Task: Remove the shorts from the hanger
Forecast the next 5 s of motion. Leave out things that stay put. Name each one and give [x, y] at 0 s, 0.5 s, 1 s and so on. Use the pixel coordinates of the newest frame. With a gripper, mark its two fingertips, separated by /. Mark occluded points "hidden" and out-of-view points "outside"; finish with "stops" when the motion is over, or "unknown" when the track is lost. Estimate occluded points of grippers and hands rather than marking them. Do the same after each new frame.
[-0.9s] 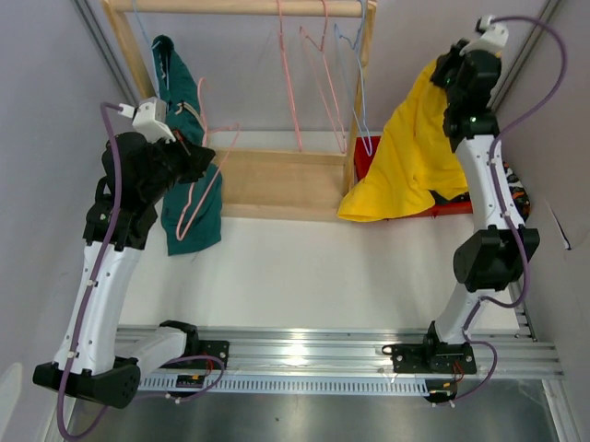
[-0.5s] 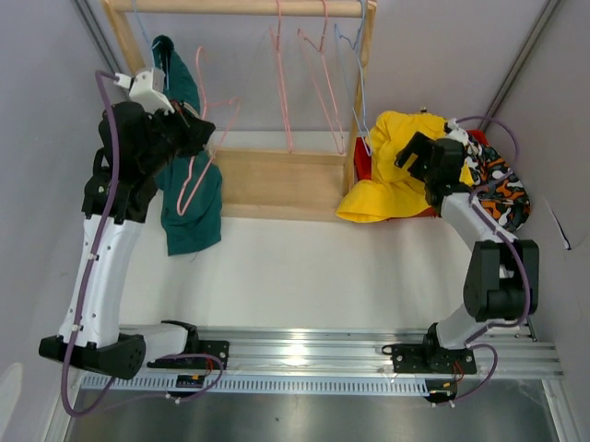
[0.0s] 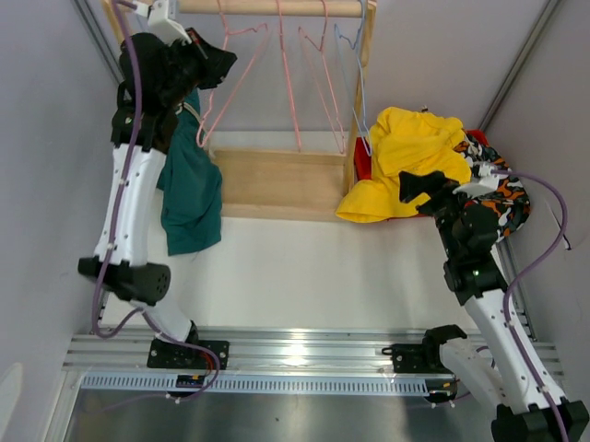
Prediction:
pink wire hanger: [230, 68] [246, 75] [261, 70] [255, 71] [257, 68] [256, 70] [252, 71] [256, 71] stops
teal green shorts: [185, 157] [185, 157] [185, 157] [185, 157] [185, 155] [182, 149] [191, 150] [192, 154] [194, 152] [215, 183] [222, 214]
light blue wire hanger: [157, 60] [157, 60] [157, 60] [157, 60] [157, 58] [158, 48] [166, 52] [171, 59] [169, 72] [175, 107] [164, 138]
robot's left gripper: [234, 56]/[234, 56] [249, 68]/[254, 67] [160, 70]/[191, 61] [140, 87]/[167, 74] [164, 78]/[164, 78] [164, 62]/[164, 62] [174, 61]/[174, 61] [179, 70]/[179, 70] [175, 76]/[175, 76] [184, 101]/[184, 101] [170, 141]/[170, 141]
robot's right gripper: [403, 172]/[430, 180] [389, 195]/[418, 202] [388, 202]/[417, 208] [388, 209]/[418, 214] [389, 210]/[418, 215] [383, 207]/[413, 211] [250, 184]/[284, 162] [144, 203]/[181, 177] [167, 198]/[167, 198] [198, 264]/[198, 264] [212, 161]/[212, 161]

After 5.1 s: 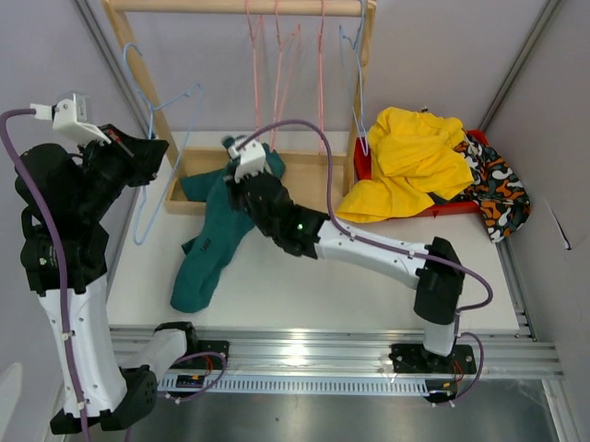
pink wire hanger: [257, 70] [255, 71] [255, 76] [253, 86] [253, 87] [252, 86] [250, 85] [252, 86] [251, 87] [249, 87] [254, 87]
teal green shorts: [222, 219] [262, 254] [343, 225] [458, 145] [434, 164] [421, 173] stops
light blue wire hanger: [161, 143] [165, 82] [191, 67] [210, 90] [209, 90] [211, 87] [218, 81] [222, 82] [223, 88] [229, 84] [222, 87]
robot's left gripper: [166, 141]/[166, 141] [163, 71]/[163, 71] [215, 68]/[215, 68] [214, 89]/[214, 89] [212, 90]/[212, 90] [210, 74]/[210, 74] [224, 85]/[224, 85] [180, 136]/[215, 130] [170, 229]/[202, 225] [166, 242]/[198, 234] [167, 242]/[199, 234]
robot's right gripper: [225, 177]/[225, 177] [288, 299]/[288, 299] [371, 199]/[371, 199] [529, 10]/[529, 10] [447, 85]/[447, 85] [406, 138]/[434, 151] [401, 180]/[431, 186] [388, 210]/[419, 211] [407, 226]/[437, 231] [434, 230]/[465, 237] [427, 240]/[460, 246]

